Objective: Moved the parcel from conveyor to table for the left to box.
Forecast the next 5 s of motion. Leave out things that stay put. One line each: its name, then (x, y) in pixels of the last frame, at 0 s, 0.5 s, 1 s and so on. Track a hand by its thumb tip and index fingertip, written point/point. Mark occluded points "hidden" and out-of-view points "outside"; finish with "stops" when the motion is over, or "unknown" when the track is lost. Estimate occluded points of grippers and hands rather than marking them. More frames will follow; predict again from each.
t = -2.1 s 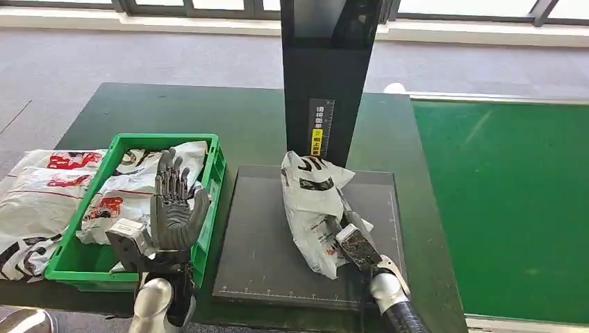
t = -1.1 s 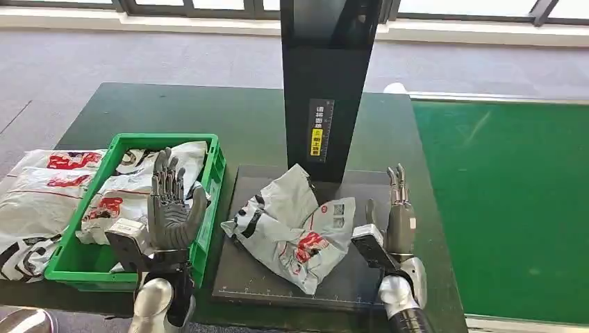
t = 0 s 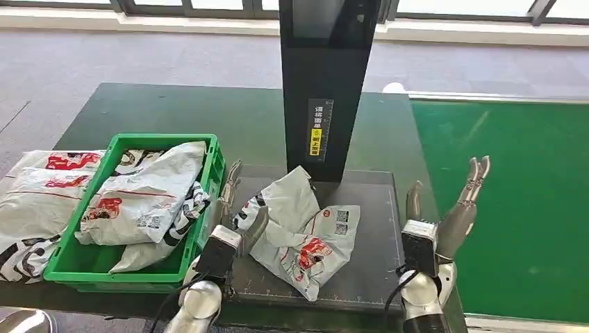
white plastic parcel with red logo and QR codes: (297, 233) (297, 233) (302, 234) (306, 239) (308, 247) (295, 234) (241, 163) (197, 148) (136, 170) (114, 182) (120, 183)
left robot hand: (265, 209)/(239, 162) (283, 220)/(269, 175) (296, 225)/(286, 182) (303, 228)/(301, 190) (306, 233)/(303, 207) (293, 221)/(285, 199) (224, 162)/(197, 143) (177, 153)/(143, 139) (109, 176)/(75, 174) (89, 189)/(53, 191) (102, 193)/(65, 191)
right robot hand: (417, 182)/(475, 158) (438, 182)/(496, 161) (442, 182)/(500, 162) (445, 182)/(502, 163) (447, 183)/(504, 164) (447, 185)/(504, 166) (445, 188)/(503, 169) (445, 188)/(503, 169) stops

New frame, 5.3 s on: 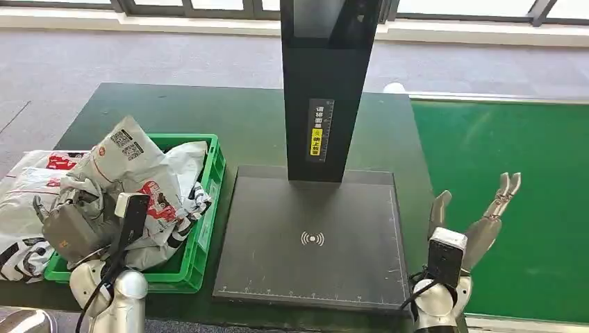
white plastic parcel with red logo and QR codes: (124, 184) (122, 186) (119, 189) (117, 191) (120, 197) (128, 202) (166, 206) (173, 205) (160, 207) (148, 206) (144, 207)
left robot hand: (110, 195)/(72, 191) (99, 191)/(49, 186) (87, 188)/(26, 180) (75, 184)/(4, 175) (81, 187)/(6, 166) (94, 192)/(20, 171) (147, 187)/(96, 166) (156, 183)/(102, 161) (141, 186)/(86, 159) (122, 186)/(63, 159) (115, 185)/(56, 159)
right robot hand: (447, 191)/(505, 173) (445, 193)/(502, 174) (442, 194)/(498, 175) (440, 195)/(494, 177) (438, 195)/(491, 177) (437, 194)/(490, 175) (440, 195)/(492, 177) (440, 196)/(492, 178) (440, 197)/(492, 179) (442, 201)/(494, 183) (444, 204)/(496, 185)

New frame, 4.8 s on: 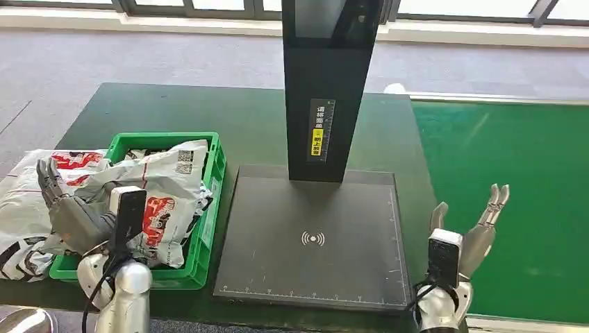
white plastic parcel with red logo and QR codes: (143, 205) (146, 209) (152, 213) (149, 213) (144, 210) (149, 212) (156, 215) (163, 218) (169, 220) stops
left robot hand: (112, 185)/(52, 159) (120, 186)/(64, 159) (131, 189)/(78, 164) (124, 188)/(69, 161) (116, 187)/(54, 159) (123, 188)/(60, 160) (141, 195)/(83, 167) (159, 202)/(106, 174) (167, 207)/(120, 181) (135, 206)/(98, 185) (109, 205)/(80, 188)
right robot hand: (444, 203)/(495, 185) (444, 204)/(496, 186) (444, 204)/(494, 186) (444, 204)/(496, 186) (447, 206)/(498, 188) (448, 208)/(499, 191) (450, 210)/(502, 193) (453, 211)/(504, 194) (452, 212)/(504, 195) (441, 209)/(491, 188) (433, 206)/(480, 183)

